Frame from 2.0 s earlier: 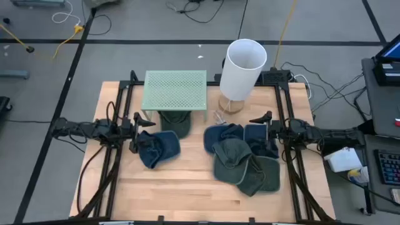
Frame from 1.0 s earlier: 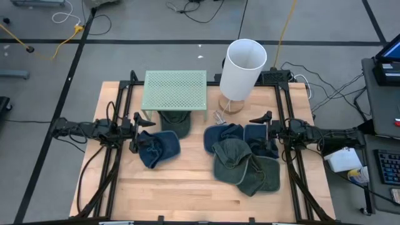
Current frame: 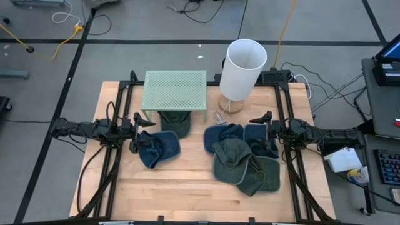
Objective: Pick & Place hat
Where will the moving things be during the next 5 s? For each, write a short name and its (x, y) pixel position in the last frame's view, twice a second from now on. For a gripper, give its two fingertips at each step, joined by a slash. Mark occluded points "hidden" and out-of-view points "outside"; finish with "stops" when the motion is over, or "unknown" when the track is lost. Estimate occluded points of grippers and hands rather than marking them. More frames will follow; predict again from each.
robot's right gripper: (248, 139)/(249, 124) (249, 137)/(249, 123) (253, 118)/(259, 105) (252, 100)/(261, 89) (249, 125)/(259, 116) (254, 131)/(269, 126) (255, 131)/(270, 127) (256, 146)/(268, 137) (265, 159)/(269, 143) (272, 165)/(272, 148) (269, 163)/(268, 146)

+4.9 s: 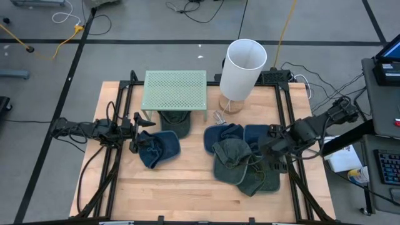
dark green baseball cap: (258, 174) (258, 174) (258, 174) (258, 174) (259, 176) (262, 184) (264, 193) (259, 191) (240, 174) (221, 157) (209, 147)
robot's right gripper: (269, 163)/(268, 145) (269, 166)/(268, 150) (264, 167)/(263, 152) (266, 167)/(265, 155) (265, 163)/(264, 160) (268, 165)/(268, 165) (280, 181)/(280, 181) (262, 181)/(262, 181) (235, 161)/(235, 160) (226, 143)/(226, 143) (225, 142)/(225, 142)

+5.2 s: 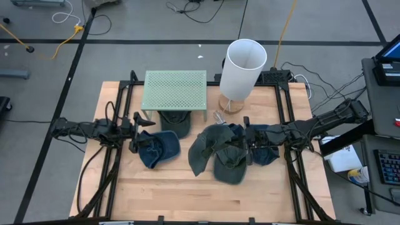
dark green baseball cap: (209, 146) (209, 146) (211, 133) (209, 116) (203, 116) (196, 128) (191, 145) (194, 154) (193, 154) (190, 147) (191, 145)
robot's left gripper: (156, 124)/(154, 138) (153, 118)/(152, 132) (151, 115)/(150, 129) (153, 105)/(152, 120) (165, 100)/(164, 116) (173, 114)/(167, 129) (171, 129)/(161, 132) (175, 138)/(163, 134) (179, 141)/(168, 135) (175, 138)/(170, 135) (167, 130)/(167, 130)
robot's right gripper: (225, 142)/(225, 142) (225, 142)/(225, 142) (224, 133)/(224, 133) (224, 117)/(224, 117) (220, 112)/(220, 112) (206, 113)/(206, 113) (201, 126)/(201, 126) (203, 126)/(203, 126) (202, 126)/(202, 126) (203, 118)/(202, 118) (202, 126)/(201, 120)

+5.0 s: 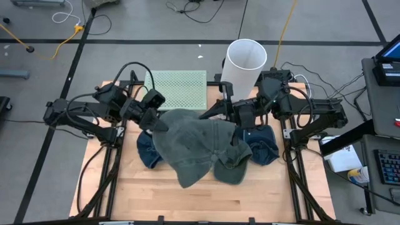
dark green baseball cap: (191, 145) (179, 133) (172, 119) (167, 103) (167, 81) (163, 81) (161, 83) stops
robot's left gripper: (167, 130)/(167, 130) (156, 119)/(156, 119) (153, 110)/(152, 110) (153, 95)/(153, 95) (156, 73)/(156, 73) (153, 77)/(154, 77) (146, 76)/(149, 74) (136, 77)/(143, 75) (144, 71)/(150, 71) (153, 70)/(161, 71) (158, 81)/(165, 83)
robot's right gripper: (202, 126)/(201, 120) (204, 120)/(204, 101) (215, 130)/(214, 112) (217, 136)/(215, 118) (220, 144)/(215, 126) stops

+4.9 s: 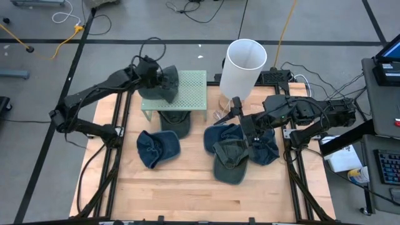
dark green baseball cap: (231, 161) (231, 161) (231, 161) (231, 161) (231, 161) (231, 161) (231, 161) (229, 160) (233, 158) (246, 154) (259, 150)
robot's left gripper: (159, 78)/(166, 80) (163, 80)/(170, 82) (181, 100)/(181, 101) (183, 113)/(179, 115) (182, 124)/(176, 126) (182, 128)/(176, 130) (182, 127)/(176, 130) (182, 127)/(176, 130) (182, 128)/(176, 129) (184, 126)/(181, 124) (186, 117)/(184, 112)
robot's right gripper: (220, 144)/(215, 126) (220, 144)/(214, 126) (224, 142)/(223, 128) (231, 146)/(239, 142) (246, 172)/(256, 170) (240, 171)/(249, 172) (241, 169)/(245, 170) (244, 168)/(245, 168) (241, 163)/(241, 163) (250, 134)/(250, 134) (268, 125)/(268, 125)

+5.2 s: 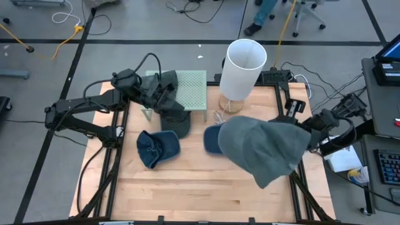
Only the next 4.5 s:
dark green baseball cap: (264, 148) (237, 142) (211, 135) (203, 130) (201, 131) (199, 128) (195, 114) (180, 90) (171, 75) (167, 72)
robot's left gripper: (187, 115)/(184, 109) (187, 110)/(183, 105) (186, 114)/(182, 108) (182, 117)/(177, 112) (179, 116)/(178, 115) (176, 110)/(176, 110) (175, 100)/(174, 99) (158, 79)/(157, 79) (153, 65)/(153, 65) (151, 69)/(151, 68)
robot's right gripper: (270, 122)/(270, 121) (244, 110)/(244, 110) (219, 110)/(219, 110) (212, 107)/(212, 106) (211, 108)/(212, 106) (218, 117)/(221, 102) (244, 127)/(244, 107) (252, 135)/(251, 114) (256, 134)/(255, 113) (259, 134)/(258, 113)

